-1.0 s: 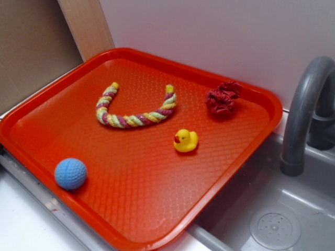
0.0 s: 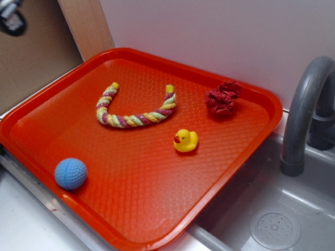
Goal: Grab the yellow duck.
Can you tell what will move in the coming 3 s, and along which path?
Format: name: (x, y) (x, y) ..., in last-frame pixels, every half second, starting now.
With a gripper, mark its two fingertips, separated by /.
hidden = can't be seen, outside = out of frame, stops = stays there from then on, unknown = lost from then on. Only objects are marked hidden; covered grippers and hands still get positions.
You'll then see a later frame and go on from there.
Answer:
yellow rubber duck: (186, 141) (186, 141) (186, 141) (186, 141) (184, 141) (176, 137) (151, 120)
robot's right gripper: outside/(10, 22) (88, 51)/(110, 59) (136, 90)/(163, 106) (160, 122)/(190, 140) (179, 135)/(208, 153) (181, 140)/(203, 157) (124, 62)/(147, 68)

